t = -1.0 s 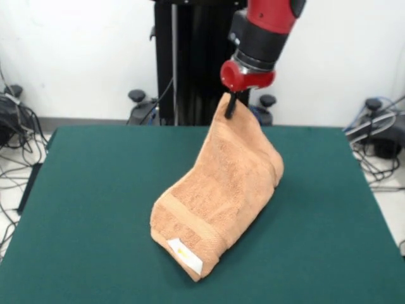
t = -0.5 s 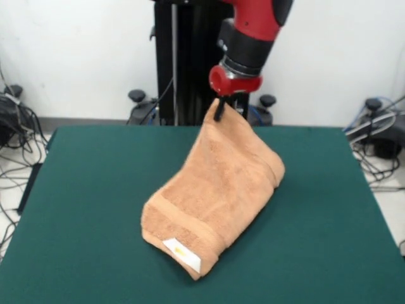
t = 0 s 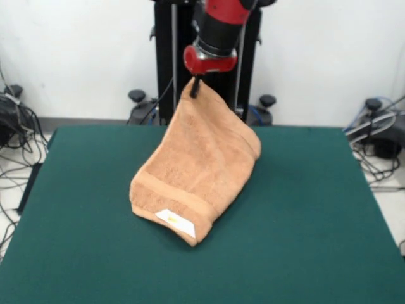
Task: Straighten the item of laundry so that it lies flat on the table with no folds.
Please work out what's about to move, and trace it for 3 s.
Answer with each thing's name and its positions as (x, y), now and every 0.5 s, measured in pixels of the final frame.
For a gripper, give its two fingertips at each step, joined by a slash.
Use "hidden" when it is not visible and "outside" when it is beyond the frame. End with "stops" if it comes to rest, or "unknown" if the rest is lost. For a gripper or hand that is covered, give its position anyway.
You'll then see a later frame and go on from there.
peach towel: (196, 164) (193, 162) (181, 162) (169, 163) (159, 165) (144, 165) (141, 170)
gripper: (198, 96)/(198, 96) (190, 98)/(190, 98) (169, 98)/(169, 98) (151, 100)/(151, 100) (136, 100)/(136, 100) (115, 103)/(115, 103) (113, 112)/(113, 112)

